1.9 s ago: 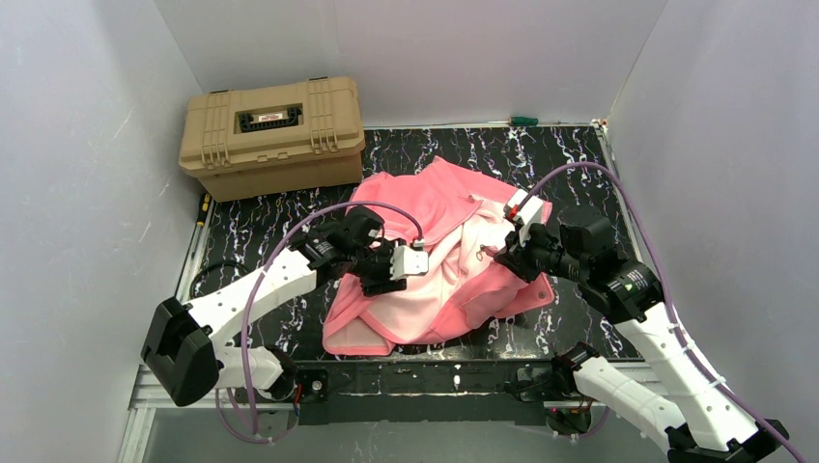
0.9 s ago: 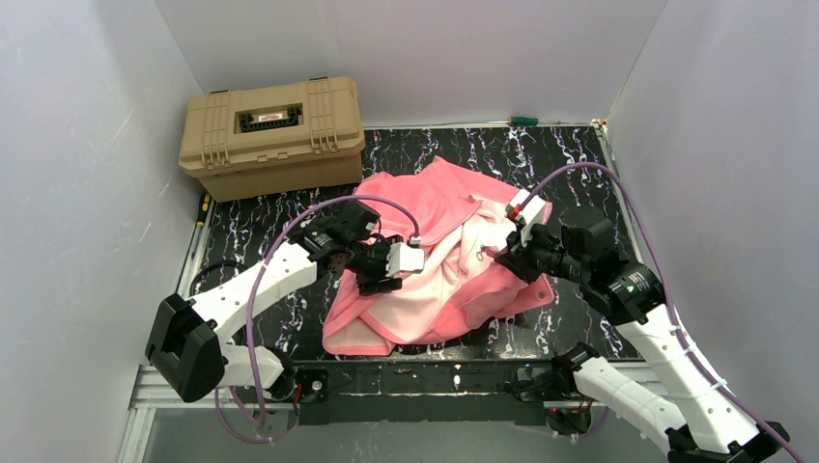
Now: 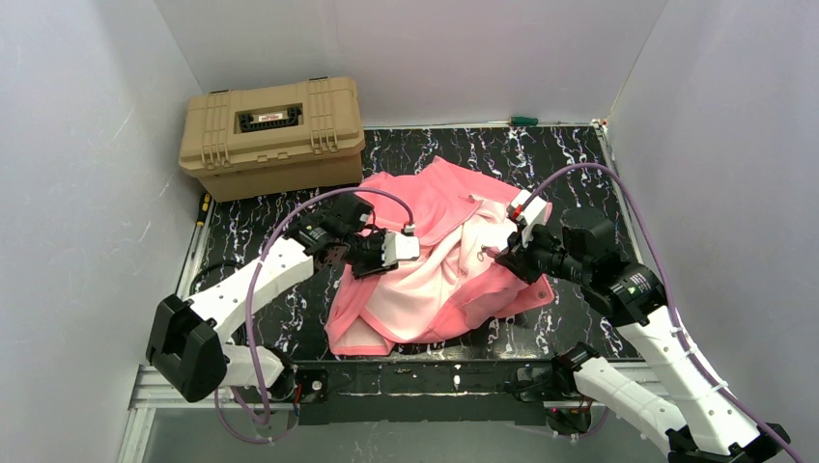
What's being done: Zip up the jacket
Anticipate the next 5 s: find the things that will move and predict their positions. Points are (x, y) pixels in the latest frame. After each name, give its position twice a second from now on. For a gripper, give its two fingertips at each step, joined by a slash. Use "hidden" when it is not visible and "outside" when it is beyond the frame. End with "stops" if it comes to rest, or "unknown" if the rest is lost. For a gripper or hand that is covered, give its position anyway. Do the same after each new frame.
pink jacket: (438, 258) (440, 255) (442, 241) (442, 242) (442, 246) (442, 246) (442, 247) (442, 248) (440, 252) stops
robot's left gripper: (385, 264)/(386, 272) (385, 224)/(385, 227) (425, 155)/(425, 157) (419, 233)/(419, 233) (424, 235)/(424, 234) (424, 236)/(425, 236) (425, 238)/(425, 238) (425, 239)/(426, 239) (423, 238)/(423, 238) (403, 285)/(399, 293) (396, 252)/(393, 297)
robot's right gripper: (495, 257)/(496, 256) (487, 249)/(488, 248) (462, 171)/(463, 170) (460, 255)/(460, 253) (453, 270)/(453, 268) (445, 262)/(444, 261) (444, 266)/(444, 265) (444, 266)/(444, 264) (446, 268)/(447, 267) (461, 273)/(462, 272) (466, 275)/(466, 274)

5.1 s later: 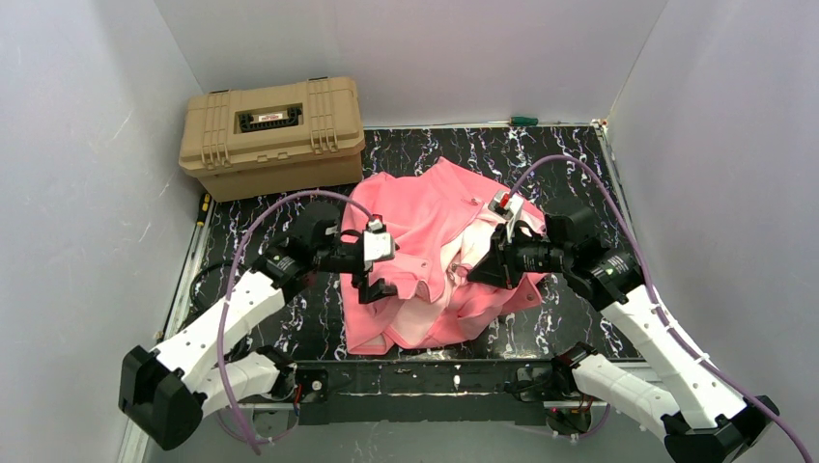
robot's left gripper: (399, 250)/(402, 293) (410, 292)/(403, 330) (413, 309)/(412, 315) (414, 267)/(413, 270) (403, 260)/(409, 284) (410, 267)/(427, 281) (407, 260)/(431, 262) (419, 257)/(429, 256) (432, 246)/(434, 247) (422, 210)/(422, 212) (423, 234)/(423, 236)
robot's right gripper: (466, 276)/(467, 274) (469, 277)/(469, 276) (470, 276)/(471, 275) (471, 275)/(472, 274) (476, 277)/(477, 275) (479, 280)/(480, 278) (479, 280)/(480, 279) (480, 282)/(481, 281) (477, 282)/(478, 281) (467, 264)/(467, 262) (450, 274)/(450, 272)

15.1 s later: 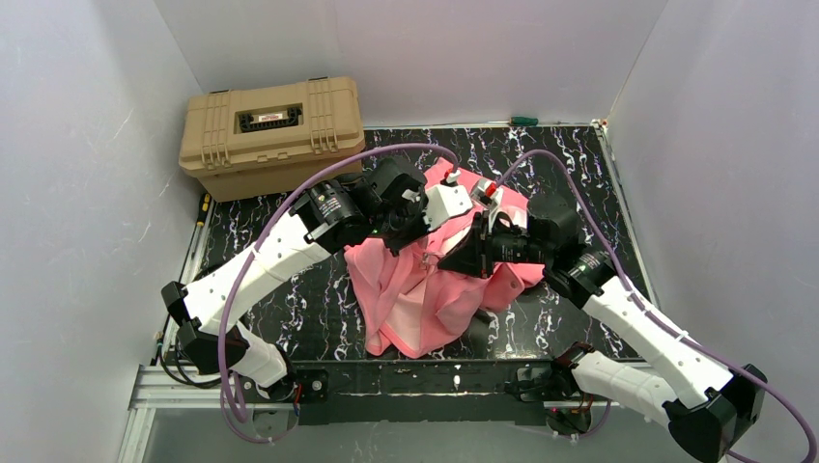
robot's left gripper: (415, 234)/(416, 236) (412, 243)/(413, 245) (420, 257)/(421, 259) (418, 257)/(418, 259) (421, 250)/(422, 252) (426, 244)/(426, 246) stops

